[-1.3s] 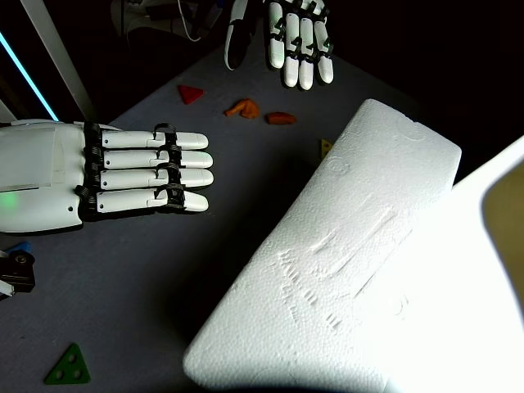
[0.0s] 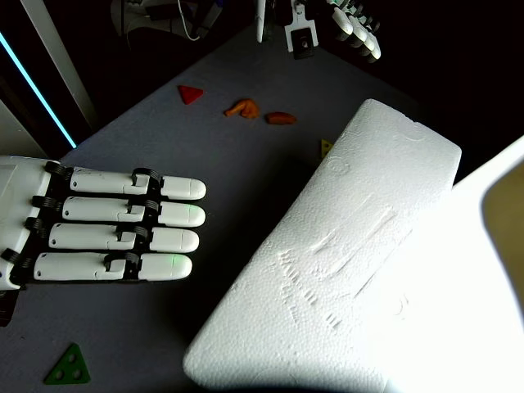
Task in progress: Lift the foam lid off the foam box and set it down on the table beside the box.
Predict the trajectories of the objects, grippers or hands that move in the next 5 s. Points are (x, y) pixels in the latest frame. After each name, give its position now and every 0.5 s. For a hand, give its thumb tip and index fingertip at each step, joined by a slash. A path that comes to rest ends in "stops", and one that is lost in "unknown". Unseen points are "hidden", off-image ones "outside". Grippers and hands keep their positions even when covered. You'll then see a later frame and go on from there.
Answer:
left robot hand: (135, 187)/(206, 189) (142, 234)/(214, 266) (153, 277)/(220, 345) (161, 305)/(218, 387) (171, 332)/(219, 391) (179, 338)/(225, 391) (191, 330)/(237, 391) (199, 330)/(245, 391) (205, 325)/(247, 391) (209, 325)/(247, 391) (208, 320)/(242, 391)
right robot hand: (260, 42)/(350, 34) (296, 70)/(391, 51) (317, 87)/(425, 68) (326, 102)/(435, 84) (331, 111)/(434, 99) (330, 120)/(430, 113) (330, 127)/(425, 124) (329, 137)/(416, 123) (327, 137)/(414, 123) (332, 134)/(414, 122) (338, 129)/(417, 114)

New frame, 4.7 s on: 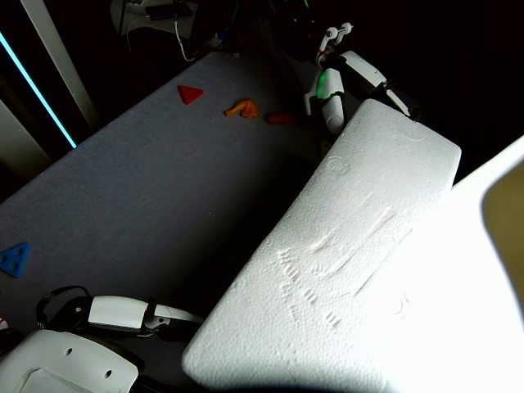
white foam lid: (347, 264) (345, 254) (334, 229) (312, 207) (278, 187) (251, 180) (232, 179) (217, 177) (213, 185) (216, 200) (219, 208)
left robot hand: (210, 326)/(246, 391) (206, 317)/(239, 391) (176, 291)/(224, 391) (136, 265)/(211, 373) (105, 230)/(180, 313) (84, 212)/(148, 288) (73, 209)/(128, 278) (68, 213)/(120, 276) (69, 220)/(120, 281) (72, 230)/(124, 289) (76, 224)/(130, 279)
right robot hand: (337, 133)/(414, 121) (339, 125)/(418, 109) (336, 97)/(422, 73) (321, 77)/(409, 50) (299, 62)/(384, 37) (279, 58)/(363, 41) (259, 61)/(344, 49) (245, 64)/(325, 60) (237, 70)/(313, 73) (231, 79)/(305, 87) (229, 78)/(304, 89)

